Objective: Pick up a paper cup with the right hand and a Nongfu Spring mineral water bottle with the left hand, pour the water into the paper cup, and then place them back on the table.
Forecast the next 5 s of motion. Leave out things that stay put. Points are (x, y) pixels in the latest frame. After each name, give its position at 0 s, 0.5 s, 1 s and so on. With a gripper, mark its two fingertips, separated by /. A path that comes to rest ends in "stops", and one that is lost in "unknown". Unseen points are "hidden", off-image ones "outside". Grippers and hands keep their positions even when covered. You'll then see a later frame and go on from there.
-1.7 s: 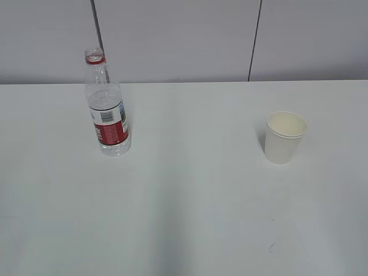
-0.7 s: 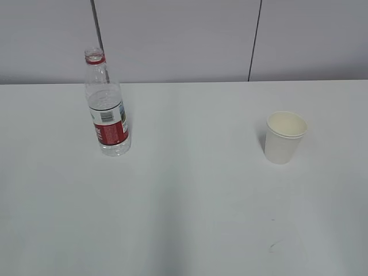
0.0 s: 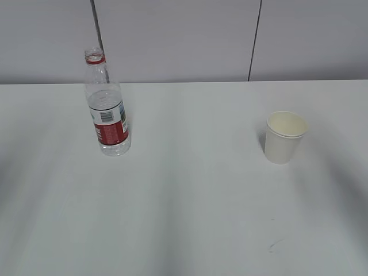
white paper cup: (285, 137) (285, 137) (285, 137) (285, 137) (285, 137) (285, 137) (285, 137) (279, 134) (277, 132) (275, 132) (269, 133)
robot's left gripper: outside outside outside/(0, 85) outside/(0, 85) outside/(0, 85) outside/(0, 85) outside/(0, 84) outside outside outside/(1, 85) (30, 104)/(56, 113)
robot's right gripper: outside (347, 93)/outside (334, 138)/outside (299, 160)/(331, 153) (285, 168)/(315, 158) (290, 164)/(323, 157) (278, 155)/(309, 150) (266, 142)/(294, 138) (260, 137)/(287, 134) (261, 135)/(284, 132) (253, 138)/(274, 133)

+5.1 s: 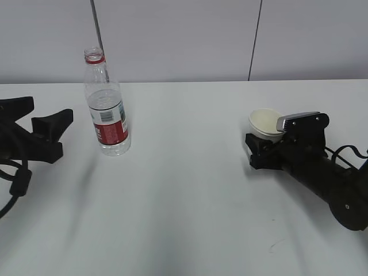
clear water bottle with red label: (107, 105) (107, 105) (107, 105) (106, 104) (105, 102) (105, 91) (104, 86) (102, 80) stops
white paper cup: (266, 135) (263, 135) (260, 137) (255, 139) (245, 144) (228, 148) (203, 143) (178, 138) (169, 137) (168, 139) (168, 140)
robot's left gripper: (36, 104)/(63, 113) (68, 123)/(94, 133) (91, 121)/(114, 128) (104, 113)/(125, 119) (108, 114)/(124, 119) (105, 93)/(121, 102) (102, 87)/(117, 101) (99, 78)/(111, 95) (94, 68)/(104, 88) (90, 63)/(97, 84) (89, 62)/(95, 83)
robot's right gripper: (251, 138)/(273, 133) (247, 140)/(268, 134) (243, 142)/(263, 135) (241, 143)/(262, 136) (230, 150)/(249, 140) (214, 157)/(230, 144) (187, 154)/(201, 138) (166, 145)/(180, 129) (156, 144)/(171, 128) (156, 149)/(170, 133) (156, 150)/(170, 134)

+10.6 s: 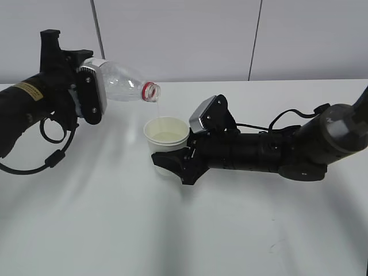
clear water bottle with red label: (105, 80) (104, 77) (103, 72) (95, 63) (82, 57) (76, 60) (78, 65) (78, 65) (78, 65) (82, 75) (88, 86)
white paper cup: (167, 145) (167, 145) (169, 142) (169, 141) (170, 140) (175, 132) (193, 116) (215, 106) (235, 108) (245, 111) (248, 113)
robot's left gripper: (89, 57)/(93, 78) (87, 57)/(92, 78) (84, 58)/(92, 79) (78, 60)/(94, 78) (76, 67)/(96, 73) (79, 76)/(98, 78) (81, 83)/(100, 84) (80, 81)/(100, 83) (81, 80)/(100, 82) (86, 93)/(104, 95) (88, 100)/(106, 103)
robot's right gripper: (156, 155)/(169, 138) (156, 154)/(170, 137) (157, 151)/(171, 135) (158, 150)/(172, 134) (158, 149)/(172, 133) (161, 139)/(177, 126) (181, 123)/(199, 113) (203, 111)/(224, 105) (226, 109)/(247, 105) (236, 116)/(258, 113) (236, 116)/(258, 113)

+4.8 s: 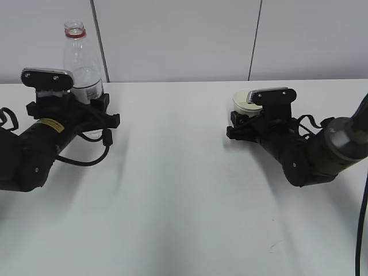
clear water bottle with red label: (86, 83) (91, 88) (95, 92) stops
white paper cup: (248, 113) (248, 113) (248, 113) (249, 114) (250, 116) (250, 116) (249, 115) (247, 118) (246, 120) (243, 121) (243, 122)
robot's left gripper: (87, 95)/(105, 98) (93, 97)/(111, 99) (95, 102)/(113, 104) stops
robot's right gripper: (236, 116)/(258, 113) (236, 116)/(258, 113) (236, 116)/(258, 113) (235, 117)/(259, 114) (237, 119)/(261, 116) (235, 116)/(259, 111) (234, 123)/(258, 119) (232, 122)/(257, 118) (230, 123)/(255, 118) (227, 124)/(252, 119) (230, 126)/(255, 120)

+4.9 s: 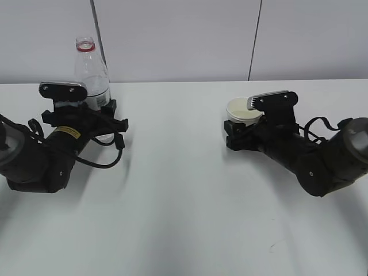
robot's left gripper: (95, 102)/(113, 104) (95, 102)/(112, 104) (95, 103)/(112, 104) (94, 103)/(113, 105) (92, 111)/(114, 113) (82, 98)/(106, 100) (69, 80)/(95, 81) (62, 87)/(89, 89) (41, 153)/(69, 156) outside/(3, 176) outside/(9, 179)
robot's right gripper: (229, 125)/(254, 119) (233, 133)/(259, 127) (243, 132)/(270, 126) (251, 124)/(280, 118) (251, 124)/(280, 117) (256, 118)/(285, 112) (264, 107)/(295, 99) (272, 119)/(303, 109) (292, 155)/(324, 148) (319, 193)/(355, 187) (322, 192)/(359, 187)

